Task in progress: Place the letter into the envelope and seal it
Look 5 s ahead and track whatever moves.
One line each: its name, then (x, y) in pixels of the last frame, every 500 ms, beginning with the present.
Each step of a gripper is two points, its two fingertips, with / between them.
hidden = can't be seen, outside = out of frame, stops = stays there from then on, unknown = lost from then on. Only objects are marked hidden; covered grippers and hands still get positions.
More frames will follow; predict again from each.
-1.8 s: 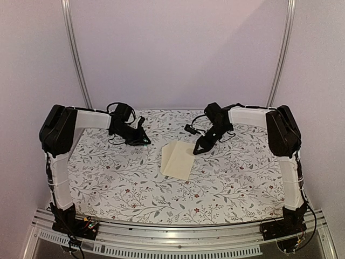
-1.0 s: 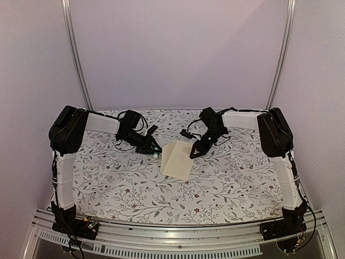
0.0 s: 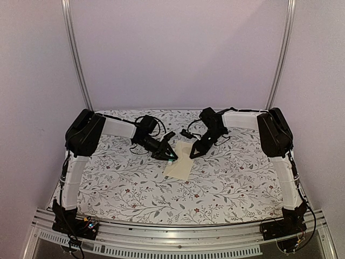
robot's left gripper: (175, 160)/(177, 159) (178, 158)/(180, 157) (182, 158)/(183, 157) (180, 162)/(181, 160) (177, 166)/(178, 164) (176, 165)/(178, 164) (176, 165)/(178, 164) (176, 165)/(177, 164) (176, 165)/(177, 164) (173, 168)/(174, 166) (172, 168)/(174, 166)
robot's right gripper: (191, 158)/(192, 157) (191, 158)/(192, 157) (191, 158)/(192, 157) (191, 158)/(192, 157) (191, 158)/(192, 157) (187, 150)/(187, 150) (181, 152)/(181, 152) (180, 157)/(180, 157) (179, 161)/(179, 161) (179, 161)/(180, 161) (181, 158)/(181, 158)

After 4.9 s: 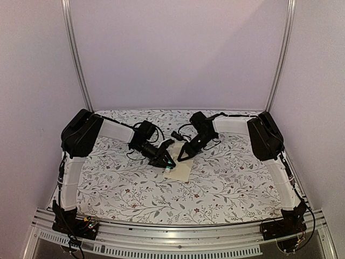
green and white glue stick: (169, 165) (170, 151) (170, 134) (169, 106) (172, 96) (173, 96) (175, 96) (176, 88) (177, 85) (174, 90) (176, 94)
robot's left gripper: (173, 168)/(174, 166) (172, 168)/(174, 166) (174, 135)/(176, 134) (174, 105)/(175, 105) (178, 95)/(178, 96) (181, 96)/(181, 97) (183, 95)/(183, 96) (181, 89)/(183, 89) (180, 81)/(183, 80) (180, 91)/(181, 92) (184, 93)/(184, 95)
robot's right gripper: (180, 160)/(180, 160) (183, 154)/(183, 154) (192, 129)/(193, 127) (200, 96)/(203, 90) (183, 108)/(183, 103) (178, 108)/(177, 105) (176, 110)/(175, 108) (176, 102)/(177, 101) (179, 96)/(186, 92) (201, 94)/(203, 91) (182, 107)/(180, 104)

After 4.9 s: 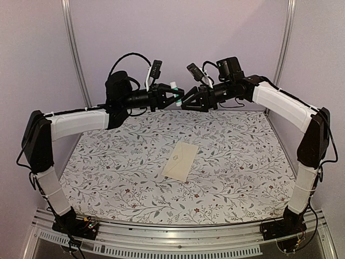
green and white glue stick: (176, 94) (176, 93) (176, 90) (175, 88) (178, 101) (180, 108) (183, 114) (184, 115) (184, 113) (185, 109) (185, 108)
robot's left gripper: (184, 93)/(184, 94) (184, 92)/(184, 93) (182, 87)/(184, 88) (177, 85)/(179, 84) (183, 101)/(185, 101) (190, 114)/(191, 116) stops
robot's right gripper: (182, 107)/(180, 103) (181, 105)/(179, 103) (179, 99)/(180, 98) (175, 87)/(175, 87) (197, 84)/(202, 80) (188, 100)/(188, 95) (181, 107)/(182, 103) (181, 106)/(182, 104) (181, 105)/(181, 104) (183, 98)/(184, 98) (185, 97)/(187, 94)

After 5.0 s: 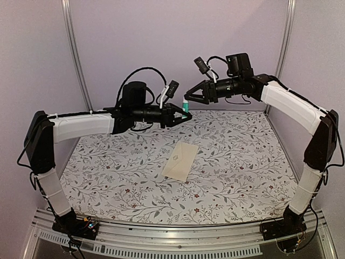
green and white glue stick: (185, 108) (185, 116) (185, 119) (185, 120) (185, 121) (184, 123) (182, 125) (177, 133) (180, 139) (183, 140) (185, 142)
small white glue cap: (233, 160) (233, 160) (233, 160) (233, 160) (233, 160) (232, 158) (224, 145) (206, 129) (196, 127) (194, 130) (193, 133)
robot's left gripper: (190, 116)/(191, 117) (188, 126)/(189, 127) (188, 126)/(190, 128) (188, 129)/(189, 130) (187, 129)/(188, 130) (186, 131)/(188, 132) (185, 131)/(186, 132) (177, 142)/(178, 144) (178, 146)/(179, 148) (182, 147)/(183, 150) (184, 148)/(185, 151)
robot's right gripper: (187, 96)/(189, 94) (227, 109)/(233, 103) (236, 147)/(240, 141) (232, 158)/(236, 152) (232, 159)/(235, 155) (232, 157)/(234, 155) (229, 151)/(230, 149) (209, 121)/(209, 120) (197, 126)/(197, 126) (196, 128)/(196, 127) (196, 131)/(196, 131)

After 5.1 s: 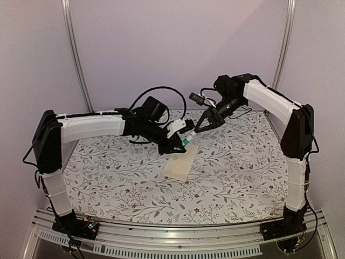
green and white glue stick: (185, 142) (186, 142) (186, 142) (187, 142) (188, 143) (188, 143) (189, 132) (185, 114) (186, 109) (185, 108) (185, 114)
small white glue cap: (193, 134) (193, 134) (193, 135) (192, 135) (192, 138) (191, 138) (191, 125) (186, 106) (186, 101) (185, 100) (185, 107)
robot's left gripper: (184, 149)/(185, 152) (185, 149)/(186, 152) (185, 148)/(186, 152) (186, 148)/(187, 151) (186, 150)/(187, 153) (188, 148)/(189, 151) (189, 138)/(190, 140) (188, 121)/(189, 123) (190, 117)/(191, 119) (190, 116)/(190, 118) (189, 122)/(191, 123)
robot's right gripper: (196, 132)/(196, 131) (196, 133)/(196, 132) (196, 134)/(196, 133) (196, 134)/(195, 133) (194, 137)/(194, 136) (192, 137)/(193, 135) (196, 119)/(196, 112) (193, 100)/(191, 95) (187, 100)/(185, 97) (185, 102)/(184, 100) (185, 113)/(186, 112)

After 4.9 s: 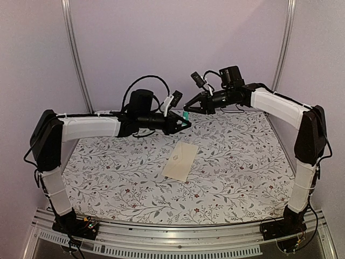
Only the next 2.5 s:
green and white glue stick: (185, 115) (181, 107) (162, 132) hidden hidden hidden
small white glue cap: (186, 108) (181, 99) (164, 125) hidden hidden hidden
robot's left gripper: (188, 121)/(190, 123) (184, 114)/(186, 115) (162, 139)/(165, 140) (144, 174)/(147, 176) (144, 177)/(148, 180) (140, 173)/(156, 181)
robot's right gripper: (184, 112)/(185, 111) (187, 110)/(191, 107) (204, 105)/(211, 95) (212, 121)/(220, 108) (214, 124)/(223, 111) (214, 124)/(223, 111)

